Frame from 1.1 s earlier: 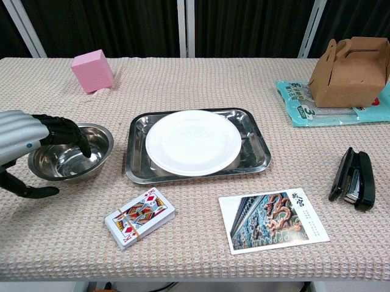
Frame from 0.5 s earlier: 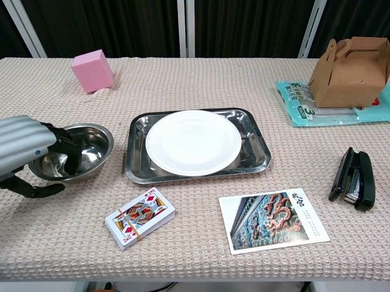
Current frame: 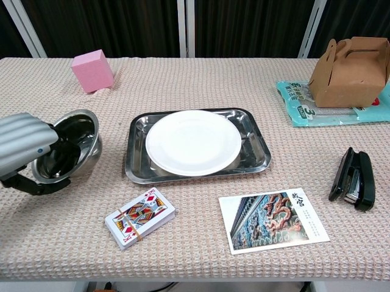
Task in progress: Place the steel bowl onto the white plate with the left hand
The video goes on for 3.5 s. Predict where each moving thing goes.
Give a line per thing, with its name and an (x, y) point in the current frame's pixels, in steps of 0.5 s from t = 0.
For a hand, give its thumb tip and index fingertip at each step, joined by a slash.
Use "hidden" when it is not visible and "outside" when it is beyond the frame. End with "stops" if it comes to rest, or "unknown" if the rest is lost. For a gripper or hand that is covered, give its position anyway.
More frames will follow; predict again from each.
steel bowl: (67, 147) (98, 117) (163, 100) (192, 114) (184, 122) (185, 128) stops
left robot hand: (69, 181)/(56, 175) (97, 154)/(82, 148) (155, 136)/(147, 128) (180, 146)/(177, 138) (170, 152)/(169, 145) (169, 155)/(172, 148) (167, 151)/(188, 143) (73, 122)/(97, 101)

